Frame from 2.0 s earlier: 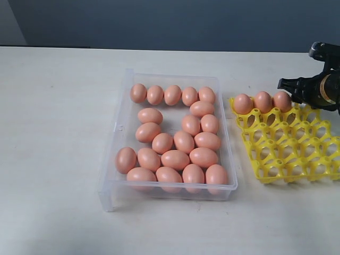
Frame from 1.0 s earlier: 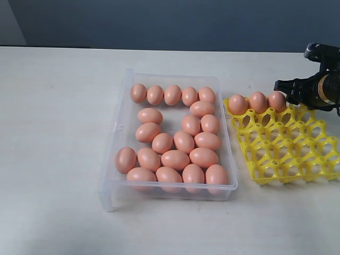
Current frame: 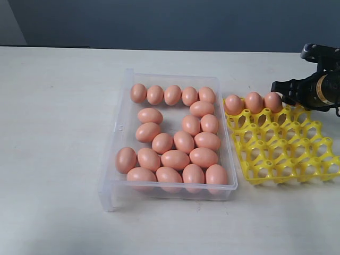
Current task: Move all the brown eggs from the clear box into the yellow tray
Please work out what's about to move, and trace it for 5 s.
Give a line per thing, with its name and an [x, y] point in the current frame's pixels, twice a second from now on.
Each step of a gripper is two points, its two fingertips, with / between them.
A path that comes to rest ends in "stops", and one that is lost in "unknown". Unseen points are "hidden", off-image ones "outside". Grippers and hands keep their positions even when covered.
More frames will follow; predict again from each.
robot's right gripper: [284, 98]/[305, 102] [280, 104]/[301, 108] [281, 94]/[303, 98] [297, 88]/[307, 89] [299, 89]/[300, 89] [286, 105]/[286, 106] [300, 88]/[300, 88] [295, 93]/[295, 93] [164, 50]/[181, 50] [195, 18]/[213, 11] [243, 55]/[258, 47]

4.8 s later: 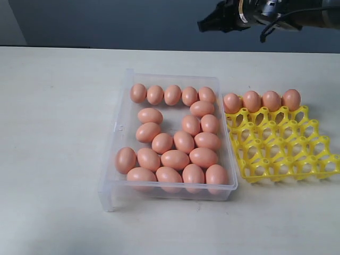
brown egg: [150, 116] [150, 116] [150, 116] [150, 116] [147, 115] [145, 113] [160, 101] hidden hidden hidden hidden
robot's right gripper: [220, 15]/[235, 9] [204, 83]/[218, 75] [162, 102]/[174, 90] [145, 116]/[155, 102] [143, 123]/[153, 109] [140, 120]/[150, 107] [140, 95]/[154, 87] [205, 84]/[225, 80] [227, 97]/[249, 94] [230, 111]/[251, 108] [228, 112]/[251, 110]

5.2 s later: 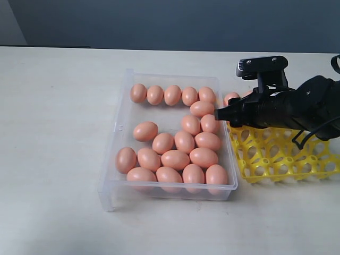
robot's right gripper: [227, 113]/[252, 109] [237, 101]/[248, 100] [232, 121]/[232, 121] [234, 120]/[234, 120] [243, 106]/[243, 106] [234, 120]/[234, 120] [237, 113]/[237, 113] [242, 122]/[243, 122] [243, 126]/[243, 126] [242, 105]/[242, 105] [234, 119]/[234, 119]

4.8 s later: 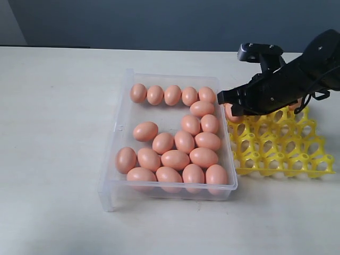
brown egg: [234, 113] [233, 110] [232, 108] stops
brown egg: [146, 131] [146, 131] [146, 131] [146, 131] [146, 131] [146, 131] [146, 131] hidden hidden hidden [197, 77]
robot's right gripper: [233, 109]/[234, 109] [235, 123]/[235, 123] [236, 113]/[236, 113] [241, 92]/[241, 92] [240, 106]/[240, 106] [239, 88]/[239, 88] [156, 101]/[176, 87] [148, 132]/[155, 107] [143, 145]/[146, 119] [138, 139]/[143, 118] [164, 77]/[185, 73]

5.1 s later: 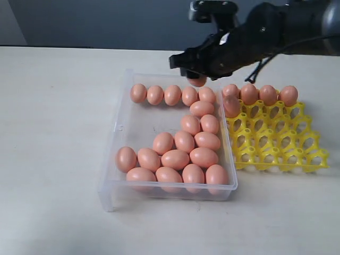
brown egg: [197, 77] [233, 92] hidden hidden [253, 109] stops
brown egg: [163, 143] [163, 143] [163, 143] [163, 143] [163, 143] [163, 143] [163, 143] [162, 144] [162, 144] [156, 69] hidden
robot's right gripper: [175, 74]/[197, 72] [244, 86]/[266, 91] [246, 94]/[268, 98] [243, 93]/[265, 95] [242, 96]/[264, 98] [233, 84]/[259, 88] [197, 75]/[223, 70] [151, 122]/[175, 114] [147, 145]/[170, 140] [138, 69]/[162, 67] [240, 72]/[265, 76]

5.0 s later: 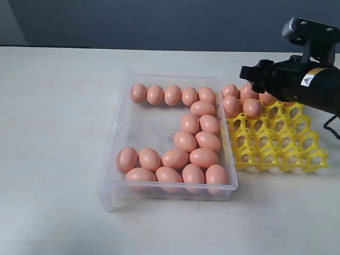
brown egg: [185, 141] [185, 141] [185, 141] [185, 141] [185, 141] [185, 141] [185, 141] [185, 141] [185, 145] [169, 102] hidden
robot's right gripper: [245, 73]/[269, 77] [268, 87]/[292, 91] [263, 100]/[287, 101] [264, 104]/[288, 103] [264, 105]/[288, 104] [267, 93]/[293, 93] [223, 66]/[248, 61] [169, 140]/[189, 128] [170, 153]/[187, 141] [152, 105]/[171, 98] [238, 83]/[260, 87]

